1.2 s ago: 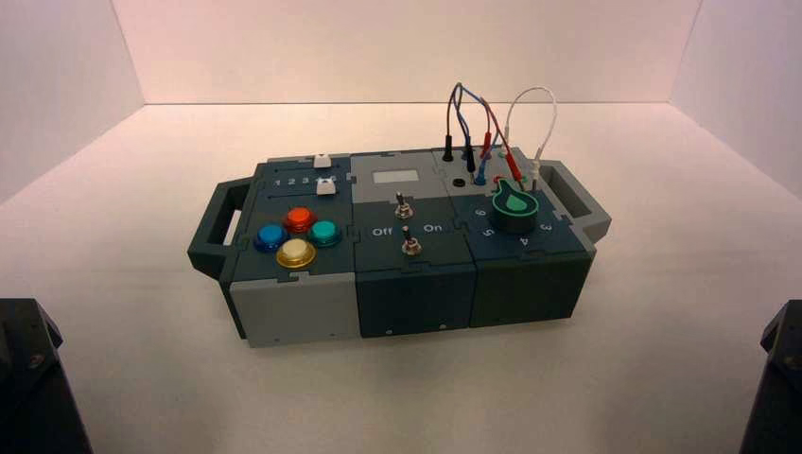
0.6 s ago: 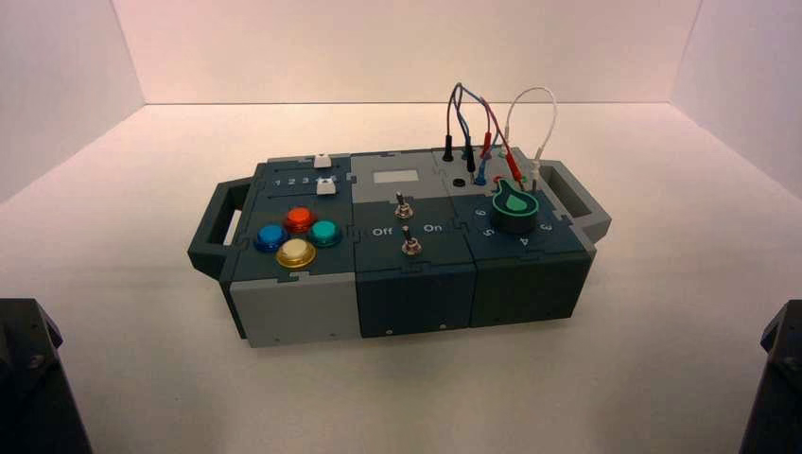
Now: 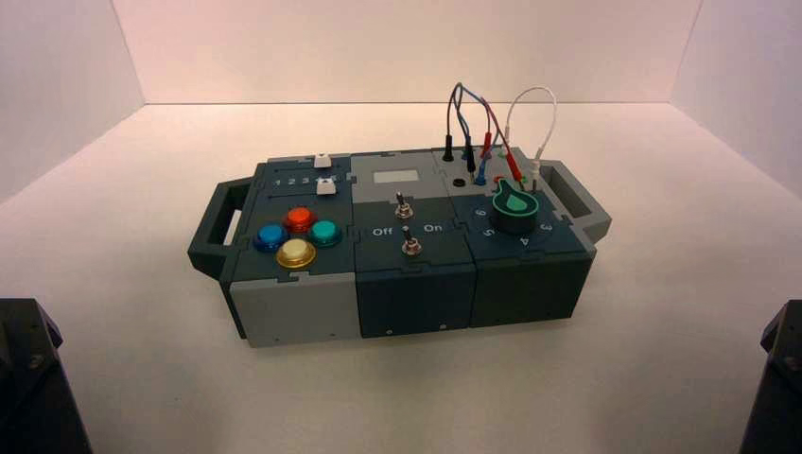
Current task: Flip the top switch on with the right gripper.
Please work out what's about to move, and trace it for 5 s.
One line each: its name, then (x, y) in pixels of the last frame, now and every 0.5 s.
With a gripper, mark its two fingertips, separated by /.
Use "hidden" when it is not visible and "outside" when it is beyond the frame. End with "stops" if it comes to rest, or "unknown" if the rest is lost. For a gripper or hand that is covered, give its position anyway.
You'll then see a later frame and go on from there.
robot's left gripper: outside (178, 92)/(179, 92) (185, 111)/(185, 110) (193, 156)/(193, 156) (214, 192)/(214, 192) (237, 204)/(237, 204) (249, 204)/(250, 204) stops
robot's right gripper: outside outside outside (585, 35)/(585, 35) (504, 73)/(505, 73) (478, 106)/(478, 106) (392, 168)/(393, 168) (366, 188)/(367, 188) (384, 197)/(384, 197) (387, 179)/(388, 179) (381, 196)/(382, 196)

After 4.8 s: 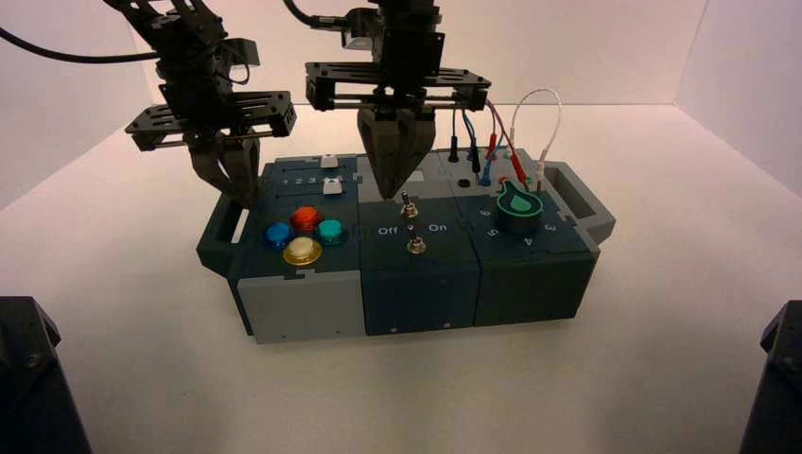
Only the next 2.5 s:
robot's right gripper: (382, 192)/(383, 192) (383, 199)/(383, 199) (389, 208)/(390, 207) (396, 204)/(397, 204) (402, 200)/(403, 200) (412, 206)/(412, 206)

